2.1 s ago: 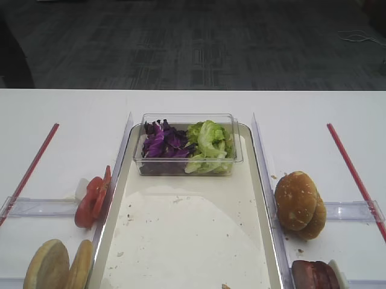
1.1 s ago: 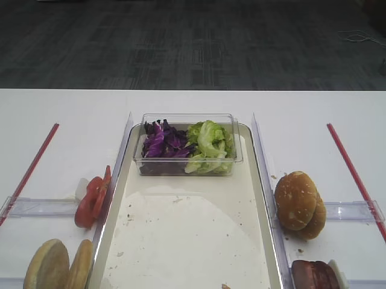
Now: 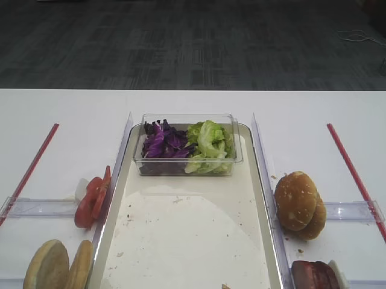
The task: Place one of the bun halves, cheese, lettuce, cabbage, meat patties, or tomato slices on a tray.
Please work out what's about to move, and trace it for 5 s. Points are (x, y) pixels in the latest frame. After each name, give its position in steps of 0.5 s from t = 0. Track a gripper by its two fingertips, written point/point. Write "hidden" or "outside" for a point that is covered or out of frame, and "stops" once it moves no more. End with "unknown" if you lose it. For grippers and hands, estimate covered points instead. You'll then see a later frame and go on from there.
robot's left gripper: outside outside outside outside outside outside outside outside outside outside/(2, 253) (10, 234)/(46, 239)

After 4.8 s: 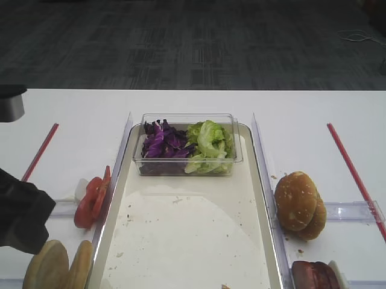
plain bottom bun half: (79, 272) (79, 272) (79, 272) (79, 272) (79, 272) (78, 272) (75, 272) (70, 273) (67, 273) stops
robot's left gripper: (1, 237)/(36, 243) (27, 232)/(60, 235) (40, 240)/(72, 243) (67, 246)/(98, 249) (70, 260)/(100, 264) (64, 266)/(94, 271) (57, 268)/(82, 273) (58, 271)/(75, 275) (58, 271)/(69, 274) (58, 272)/(68, 274) (55, 271)/(64, 273)

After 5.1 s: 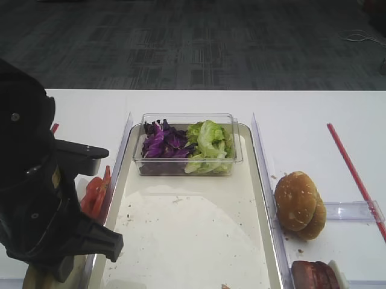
plain bottom bun half: (65, 273) (64, 271) (69, 253) (78, 238) (87, 224) (110, 215) (141, 214) (170, 213) (182, 218) (182, 230) (182, 240)
robot's left gripper: (54, 271)/(63, 273) (54, 270)/(63, 272) (58, 242)/(67, 244) (61, 232)/(70, 234) (71, 212)/(80, 212) (97, 201)/(105, 200) (127, 197)/(134, 195) (157, 203)/(162, 200) (169, 209)/(173, 206) (164, 223)/(168, 220) (168, 233)/(172, 229)

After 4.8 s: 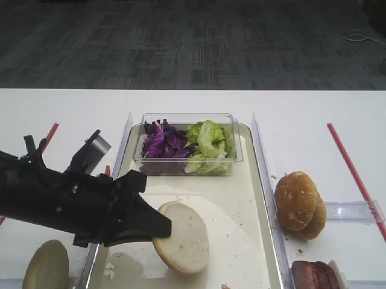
plain bottom bun half: (180, 238) (184, 244) (183, 247) (181, 249) (179, 251) (177, 253) (177, 255) stops
robot's left gripper: (165, 231)/(169, 228) (169, 239)/(172, 236) (168, 241)/(173, 237) (164, 245)/(178, 233) (157, 244)/(171, 232) (153, 251)/(168, 240) (144, 248)/(162, 240) (132, 237)/(151, 231) (101, 214)/(122, 213) (64, 197)/(88, 199) (43, 186)/(65, 190)

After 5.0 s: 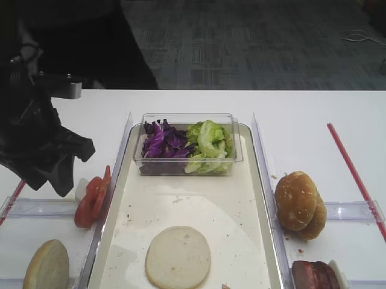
robot's left gripper: (43, 186)/(65, 190) (22, 181)/(44, 185) outside/(11, 176) outside outside outside outside outside outside stops

